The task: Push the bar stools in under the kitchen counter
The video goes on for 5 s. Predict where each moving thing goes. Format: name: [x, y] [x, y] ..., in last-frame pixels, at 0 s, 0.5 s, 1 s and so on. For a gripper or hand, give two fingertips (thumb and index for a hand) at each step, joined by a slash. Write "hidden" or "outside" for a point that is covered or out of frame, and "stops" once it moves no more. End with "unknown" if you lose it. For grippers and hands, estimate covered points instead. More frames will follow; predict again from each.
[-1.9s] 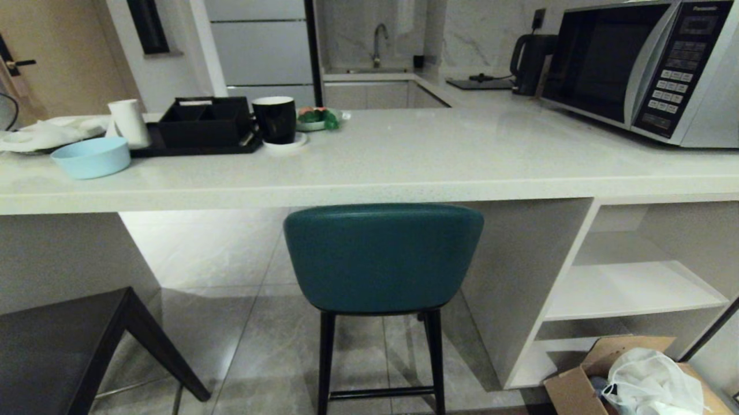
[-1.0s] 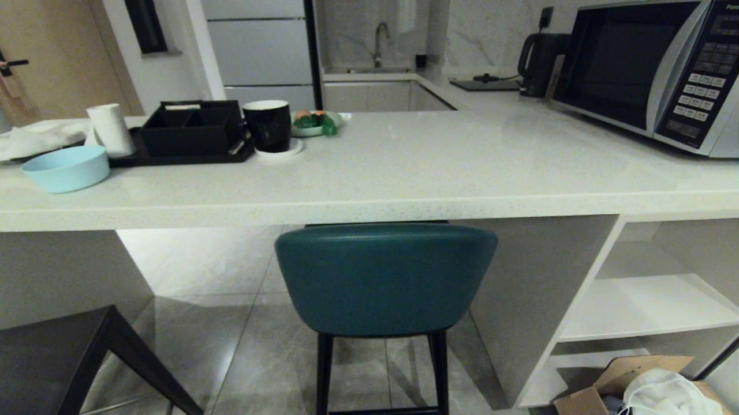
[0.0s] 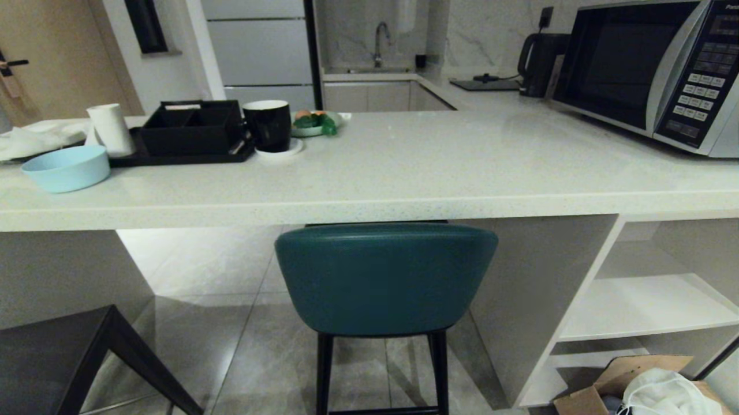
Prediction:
robot's left gripper: outside outside outside outside outside outside [52, 353]/[54, 353] [173, 317]/[175, 317] [228, 309]/[230, 309] [249, 279]/[250, 279] [250, 248]/[251, 248]
robot's right gripper: outside outside outside outside outside outside [734, 367]/[735, 367] [610, 400]/[611, 399] [546, 360]/[547, 360] [506, 332]/[507, 331] [500, 278]/[501, 278]

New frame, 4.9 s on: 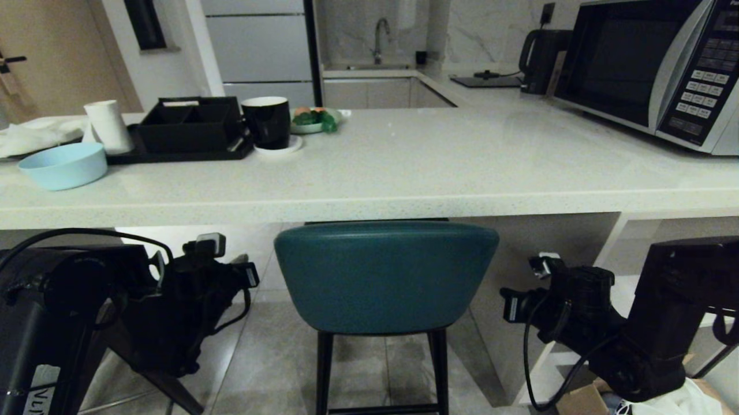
teal padded bar stool: [385, 304] [385, 304] [385, 304] [385, 304] [384, 305] [383, 307] [385, 311] [385, 314] [387, 318] stops
dark grey leather bar stool: [58, 383] [58, 383] [58, 383] [58, 383] [58, 383] [58, 383] [58, 383] [60, 379] [67, 367] [77, 350] [86, 337]
robot's left gripper: [248, 253]/[249, 253] [255, 233]/[256, 233] [268, 223]/[269, 223] [284, 225]/[285, 224] [289, 234]/[290, 234] [293, 241]/[294, 241] [301, 256]/[303, 256] [302, 271]/[303, 271] stops
robot's right gripper: [502, 286]/[503, 286] [491, 259]/[492, 259] [485, 241]/[485, 241] [474, 236]/[475, 236] [469, 232]/[470, 232] [462, 239]/[462, 239] [461, 246]/[461, 246] [460, 251]/[461, 251] [462, 252]/[463, 252] stops

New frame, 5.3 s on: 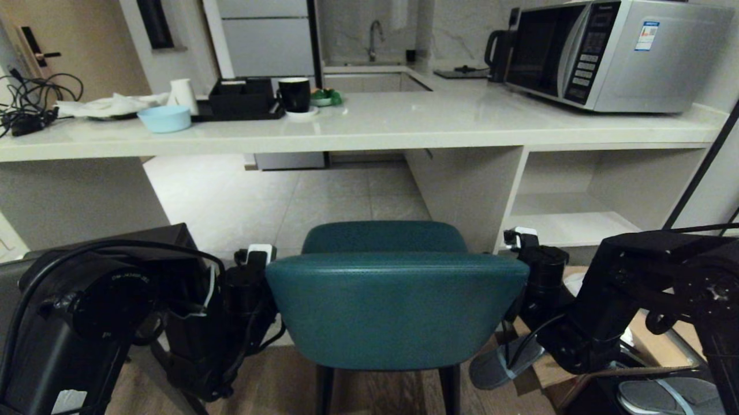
robot's left gripper: [301, 273]/[302, 273] [279, 265]/[280, 265] [271, 257]/[272, 257] [285, 254]/[287, 254] [310, 263]/[311, 263] [335, 266]/[337, 266] [312, 254]/[314, 254] [264, 248]/[265, 248] [241, 215]/[242, 215] [134, 190]/[136, 190] outside
robot's right gripper: [475, 246]/[476, 246] [532, 242]/[533, 242] [536, 279]/[537, 279] [523, 293]/[524, 293] [505, 288]/[506, 288] [507, 267]/[508, 267] [516, 269]/[517, 269] [556, 265]/[557, 265] [593, 261]/[594, 261] [643, 251]/[645, 251] outside

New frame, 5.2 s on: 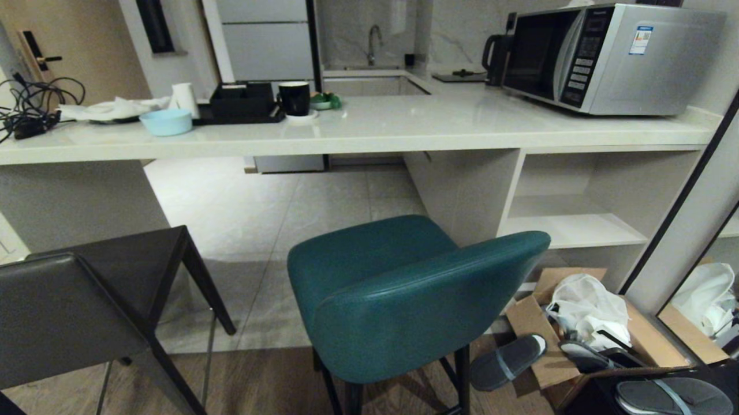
teal padded bar stool: [406, 318] [406, 318] [406, 318] [406, 318] [406, 318] [406, 314] [406, 302] [412, 293] [449, 292] [489, 291] [529, 290]
dark grey leather bar stool: [90, 331] [90, 331] [90, 331] [90, 331] [90, 331] [93, 329] [102, 321] [113, 316] [131, 314] [159, 314] [197, 314]

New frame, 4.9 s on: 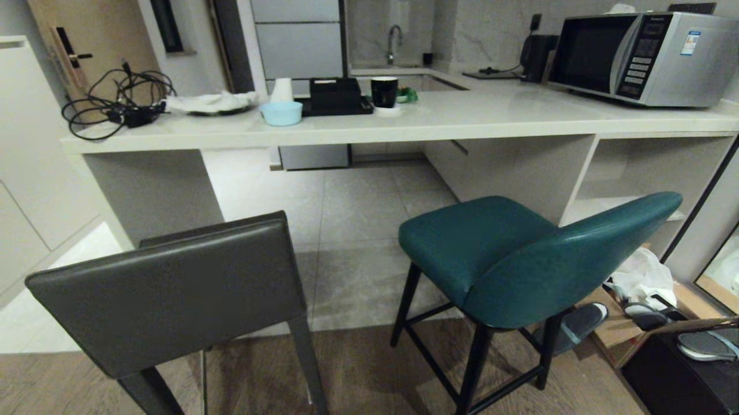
teal padded bar stool: [518, 290] [556, 289] [589, 288] [611, 289] stops
dark grey leather bar stool: [185, 314] [230, 314] [283, 314] [334, 314] [337, 314] [337, 314] [337, 314] [337, 314] [336, 313] [332, 311] [325, 309]
human hand on the right: outside outside outside outside outside outside outside outside outside [38, 214]/[28, 224] [127, 169]/[119, 179]
robot's left gripper: outside outside outside outside outside [50, 313]/[53, 313] [173, 275]/[176, 274] [203, 314]/[205, 314] [222, 323]/[224, 323] [233, 320]/[235, 319] [232, 301]/[234, 301]
robot's right gripper: outside outside outside outside outside [703, 283]/[705, 283] [567, 191]/[569, 191] [471, 191]/[472, 191] [439, 204]/[440, 204] [436, 211]/[437, 211] [425, 207]/[426, 207]

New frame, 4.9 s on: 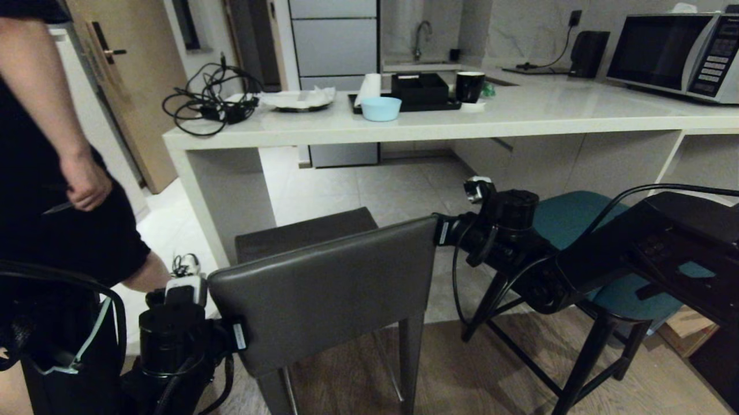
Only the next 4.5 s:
dark grey leather bar stool: [324, 311] [328, 304] [336, 297] [338, 296] [338, 296] [338, 296] [338, 297] [336, 299] [334, 308] [340, 313]
human hand on the right: [99, 196]/[90, 207] [204, 93]/[201, 100] [217, 92]/[221, 99] [245, 66]/[251, 71] [269, 69]/[274, 75] outside outside outside outside outside
robot's left gripper: [232, 307]/[234, 306] [236, 288]/[237, 288] [236, 284]/[237, 283] [229, 293]/[230, 292] [239, 297]/[241, 297] [234, 306]/[236, 306] [237, 313]/[239, 312] [232, 308]/[234, 308] [221, 305]/[223, 305] [224, 305]/[226, 304]
robot's right gripper: [429, 208]/[430, 208] [421, 212]/[422, 212] [419, 218]/[420, 218] [458, 210]/[459, 210] [463, 198]/[463, 198] [447, 174]/[448, 174] [422, 202]/[423, 202] [411, 205]/[412, 205] [413, 233]/[414, 233] [420, 238]/[421, 238]

